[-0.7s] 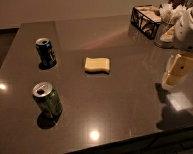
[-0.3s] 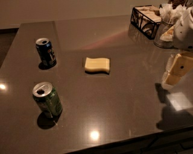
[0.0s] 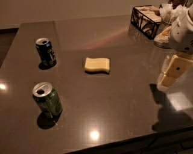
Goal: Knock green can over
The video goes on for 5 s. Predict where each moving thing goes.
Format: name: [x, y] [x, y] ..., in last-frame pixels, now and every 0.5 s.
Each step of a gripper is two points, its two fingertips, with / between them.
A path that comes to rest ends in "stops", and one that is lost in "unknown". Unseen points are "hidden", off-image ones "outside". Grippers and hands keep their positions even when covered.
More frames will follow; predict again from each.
robot gripper: [155, 40]/[160, 89] [140, 48]/[144, 101] [123, 54]/[124, 109] [107, 59]/[104, 115] [94, 63]/[88, 118] [82, 67]/[74, 122] [72, 68]/[63, 123] [64, 70]/[54, 124] [55, 75]/[46, 124] [45, 82]/[38, 118] [46, 81]/[41, 107]

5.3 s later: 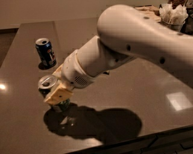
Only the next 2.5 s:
green soda can: [54, 93] [70, 90] [83, 90] [85, 88] [85, 88] [85, 87]
robot gripper: [51, 77]/[45, 102] [66, 76]/[64, 100] [77, 79]/[78, 102] [79, 79]/[81, 102] [79, 78]/[82, 100] [79, 78]/[82, 100]

